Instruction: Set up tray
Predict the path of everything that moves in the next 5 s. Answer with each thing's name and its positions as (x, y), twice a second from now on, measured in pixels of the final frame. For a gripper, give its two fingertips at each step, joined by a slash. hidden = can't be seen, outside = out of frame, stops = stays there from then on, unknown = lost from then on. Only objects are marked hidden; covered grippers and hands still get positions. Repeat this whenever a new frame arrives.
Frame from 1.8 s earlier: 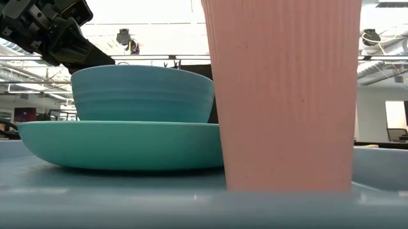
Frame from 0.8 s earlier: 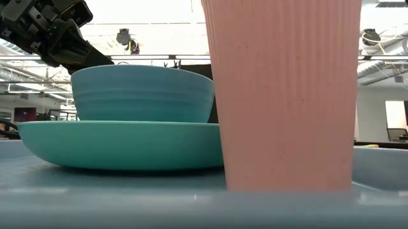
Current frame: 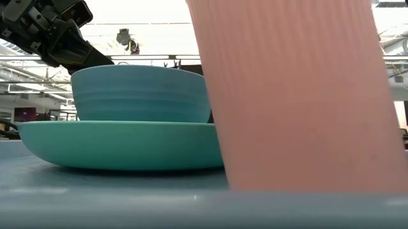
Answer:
pink ribbed cup: (298, 88) (322, 86) stops
blue bowl: (143, 106) (143, 106) (143, 106) (143, 106) (143, 106) (143, 106) (143, 106) (143, 106) (144, 105) (149, 105) (152, 105)
robot's left gripper: (117, 69)/(114, 65) (117, 69)/(114, 65) (118, 69)/(115, 65) (124, 74)/(123, 71) (125, 86)/(124, 84) (116, 100)/(113, 98) (102, 93)/(96, 89) (100, 106)/(93, 100) (106, 104)/(99, 99) (113, 104)/(106, 98) (125, 114)/(121, 111)
robot's right gripper: (228, 40)/(228, 40) (223, 31)/(223, 31) outside (206, 33)/(206, 33) (227, 27)/(227, 27) (227, 63)/(227, 63) (225, 67)/(225, 67) stops

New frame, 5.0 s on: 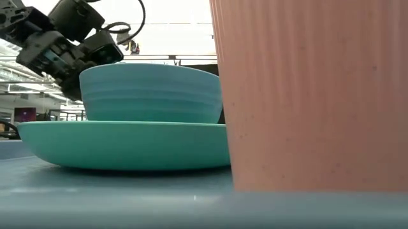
robot's left gripper: (125, 114)/(121, 111) (139, 116)/(137, 114) (138, 121)/(136, 119) (141, 132)/(139, 130) (139, 134)/(136, 131) (146, 115)/(145, 114) (113, 129)/(113, 131) (105, 134)/(107, 140) (105, 141)/(105, 146) (110, 144)/(111, 149) (116, 146)/(116, 146)

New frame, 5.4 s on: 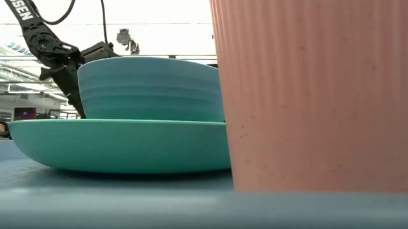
robot's left gripper: (120, 144)/(120, 144) (128, 128)/(128, 128) (133, 119)/(133, 119) (140, 111)/(140, 111) (142, 108)/(142, 108) (144, 104)/(144, 104) (145, 103)/(145, 103) (147, 100)/(147, 100) (148, 97)/(148, 96) (148, 96)/(148, 96) (142, 106)/(141, 105)
robot's right gripper: (227, 68)/(227, 68) (227, 68)/(227, 68) (227, 70)/(227, 70) (210, 89)/(209, 90) (186, 101)/(186, 103) (170, 104)/(172, 106) (161, 105)/(163, 106) (158, 101)/(161, 102) (158, 101)/(160, 102) (162, 106)/(162, 106) (164, 110)/(164, 110)

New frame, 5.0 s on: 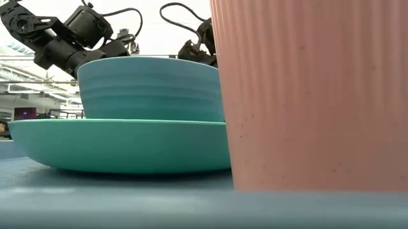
robot's left gripper: (142, 106)/(141, 105) (134, 116)/(133, 116) (126, 125)/(125, 125) (125, 126)/(125, 127) (126, 123)/(125, 125) (127, 122)/(124, 126) (126, 131)/(124, 133) (126, 131)/(126, 132) (120, 135)/(119, 135) (115, 133)/(115, 133) (118, 134)/(114, 135)
robot's right gripper: (164, 110)/(164, 110) (172, 111)/(172, 111) (174, 96)/(174, 96) (174, 94)/(174, 94) (174, 93)/(174, 93) (173, 91)/(173, 91) (173, 90)/(173, 90) (180, 100)/(180, 100) (189, 109)/(189, 109) (200, 122)/(200, 122) (203, 125)/(203, 125)

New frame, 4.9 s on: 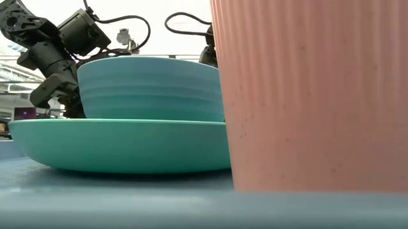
robot's left gripper: (118, 134)/(114, 135) (120, 134)/(116, 135) (126, 131)/(123, 133) (129, 129)/(127, 130) (129, 129)/(126, 130) (126, 129)/(123, 129) (127, 129)/(123, 129) (132, 126)/(129, 126) (126, 127)/(122, 126) (126, 130)/(123, 129) (128, 130)/(126, 130)
robot's right gripper: (204, 125)/(204, 125) (209, 127)/(207, 128) (228, 126)/(225, 126) (210, 116)/(210, 117) (212, 126)/(212, 126) (213, 139)/(213, 139) (215, 142)/(215, 142) (207, 129)/(207, 129) (217, 144)/(217, 144) (213, 154)/(213, 154) (212, 153)/(212, 153)

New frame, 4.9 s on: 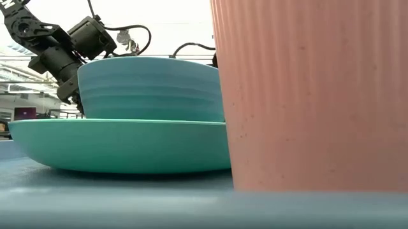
robot's left gripper: (128, 130)/(126, 130) (123, 134)/(120, 133) (121, 134)/(118, 133) (121, 134)/(118, 133) (124, 132)/(121, 131) (127, 132)/(125, 132) (132, 127)/(130, 127) (133, 126)/(131, 125) stops
robot's right gripper: (212, 153)/(212, 153) (214, 148)/(214, 148) (211, 141)/(211, 141) (214, 144)/(214, 144) (214, 144)/(214, 144) (210, 119)/(210, 119) (252, 113)/(254, 113) (277, 124)/(284, 124) (290, 140)/(298, 139) (295, 146)/(302, 146) (295, 148)/(299, 147)

